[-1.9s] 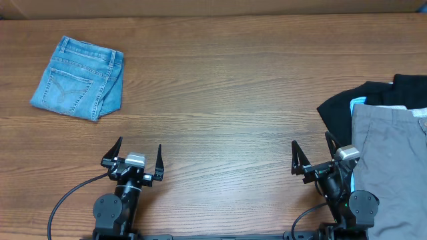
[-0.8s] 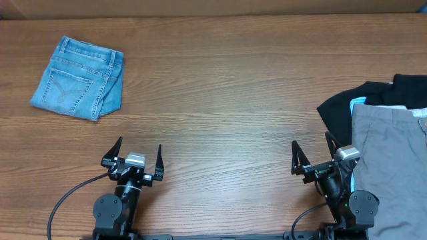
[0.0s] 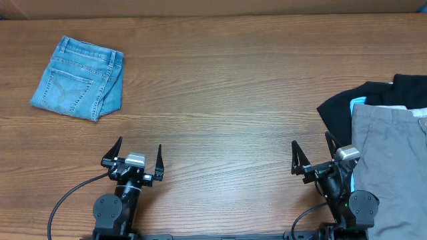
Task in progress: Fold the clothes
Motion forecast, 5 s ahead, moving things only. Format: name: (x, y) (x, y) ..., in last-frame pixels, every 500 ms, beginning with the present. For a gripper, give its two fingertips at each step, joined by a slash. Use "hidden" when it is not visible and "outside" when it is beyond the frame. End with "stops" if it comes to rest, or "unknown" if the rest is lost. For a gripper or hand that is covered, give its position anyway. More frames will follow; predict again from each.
robot's left gripper: (122, 138)/(159, 145) (122, 138)/(159, 145) (122, 138)/(159, 145) (122, 138)/(159, 145) (122, 138)/(159, 145) (122, 138)/(159, 145) (121, 131)/(160, 141) (116, 117)/(156, 122) (127, 106)/(163, 107) (130, 108)/(166, 110) (130, 107)/(166, 109)
robot's right gripper: (294, 142)/(325, 133) (294, 142)/(325, 133) (294, 142)/(325, 133) (294, 142)/(325, 133) (294, 142)/(325, 133) (291, 143)/(323, 133) (295, 146)/(325, 129) (293, 115)/(320, 114) (298, 84)/(328, 90) (353, 71)/(377, 94) (349, 93)/(372, 114)

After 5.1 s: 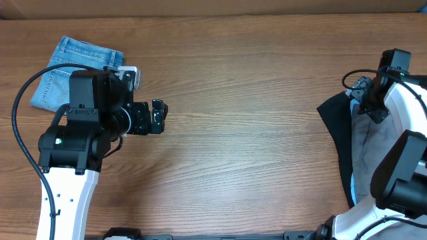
gray shorts: (402, 176) (402, 176) (402, 176) (402, 176) (402, 176) (401, 171) (379, 150) (295, 127) (257, 133) stops
robot's left gripper: (130, 106)/(166, 108) (130, 106)/(166, 108) (130, 106)/(166, 108) (130, 106)/(166, 108) (130, 106)/(166, 108) (130, 106)/(166, 108) (130, 103)/(167, 105) (72, 63)/(126, 64) (68, 60)/(123, 61) (168, 49)/(201, 57) (198, 51)/(216, 56)
robot's right gripper: (354, 96)/(372, 113) (357, 98)/(372, 112) (354, 106)/(364, 116) (349, 106)/(364, 120) (356, 113)/(359, 116) (369, 102)/(369, 102) (389, 28)/(389, 28) (194, 64)/(213, 59) (229, 40)/(264, 40) (314, 34)/(351, 42) (305, 50)/(341, 59)

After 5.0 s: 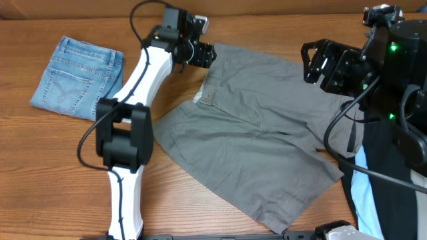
gray shorts: (257, 133) (257, 133) (249, 126) (213, 101) (213, 101) (213, 101) (213, 101) (213, 101) (213, 101) (213, 101) (218, 102)
robot's left gripper: (198, 51)/(216, 56) (208, 65)/(217, 67) (193, 55)/(193, 55) (128, 28)/(142, 24) (122, 11)/(139, 7) (111, 21)/(140, 26) (100, 40)/(135, 45) (82, 45)/(127, 52) (93, 62)/(135, 67) stops
robot's right gripper: (305, 50)/(341, 59) (298, 57)/(334, 65) (296, 59)/(330, 67) (294, 61)/(327, 72) (327, 75)/(358, 92) (300, 104)/(317, 112) (298, 118)/(302, 120) (303, 91)/(319, 100) (288, 66)/(301, 71) (284, 78)/(284, 78) (297, 54)/(317, 65)

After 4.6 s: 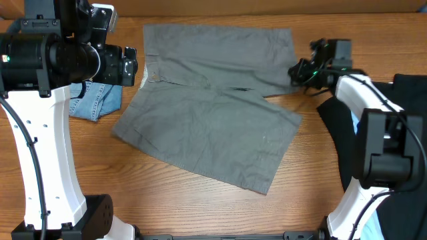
gray shorts: (213, 101) (219, 102) (222, 103) (222, 103) (222, 103) (222, 103) (222, 103) (225, 103) (230, 105) (235, 106) (237, 107)
robot's left gripper: (96, 62)/(137, 67) (96, 61)/(138, 66) (104, 82)/(141, 84) (118, 108)/(151, 109) (123, 126)/(155, 127) (119, 131)/(151, 133) (118, 131)/(151, 133) (118, 130)/(151, 132) (118, 131)/(150, 132) (113, 130)/(142, 126) (124, 130)/(144, 124)
robot's right gripper: (290, 71)/(290, 71) (297, 55)/(318, 66) (310, 78)/(313, 79) (320, 86)/(327, 90) (301, 78)/(309, 81) (319, 89)/(325, 92) (300, 71)/(312, 77) (315, 88)/(315, 88) (315, 77)/(327, 86) (325, 71)/(339, 81) (321, 80)/(335, 91)

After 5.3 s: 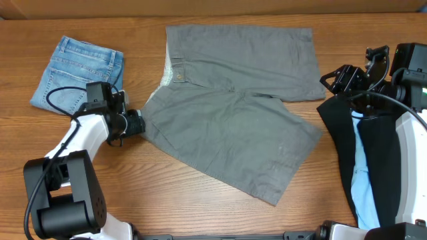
gray shorts: (237, 107) (237, 107) (235, 110) (230, 114) stops
robot's left gripper: (126, 129)/(144, 124) (136, 119)/(141, 118) (142, 123)/(142, 123) (129, 134)/(130, 134) (127, 134)/(129, 133) (126, 134)/(130, 133) (126, 134)/(130, 133) (126, 135)/(130, 134) (125, 137)/(132, 135) stops
robot's right gripper: (321, 80)/(335, 91) (320, 84)/(334, 95) (321, 89)/(335, 100) (314, 134)/(323, 143) (280, 180)/(291, 190) (265, 200)/(280, 211) (267, 202)/(281, 214) (274, 207)/(279, 211) (266, 202)/(280, 214) (268, 205)/(275, 211) (280, 214)/(280, 214)

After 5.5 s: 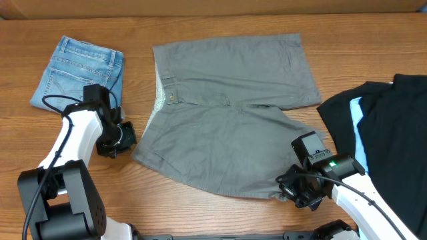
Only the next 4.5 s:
gray shorts: (231, 116) (231, 116) (231, 116) (230, 117) (227, 118) (222, 116) (217, 114) (214, 112) (218, 110) (222, 108)
robot's left gripper: (129, 148)/(129, 148) (120, 152)/(147, 143) (127, 156)/(149, 149) (135, 158)/(142, 155) (135, 169)/(135, 169) (119, 154)/(119, 154) (106, 166)/(106, 166) (106, 143)/(107, 143) (124, 121)/(126, 121) (114, 118)/(136, 109)
robot's right gripper: (286, 195)/(286, 196) (287, 191)/(287, 191) (286, 189)/(286, 189) (285, 188)/(285, 188) (288, 191)/(288, 191) (301, 159)/(301, 159) (303, 137)/(303, 137) (281, 101)/(282, 101) (279, 67)/(280, 67) (269, 62)/(287, 72)

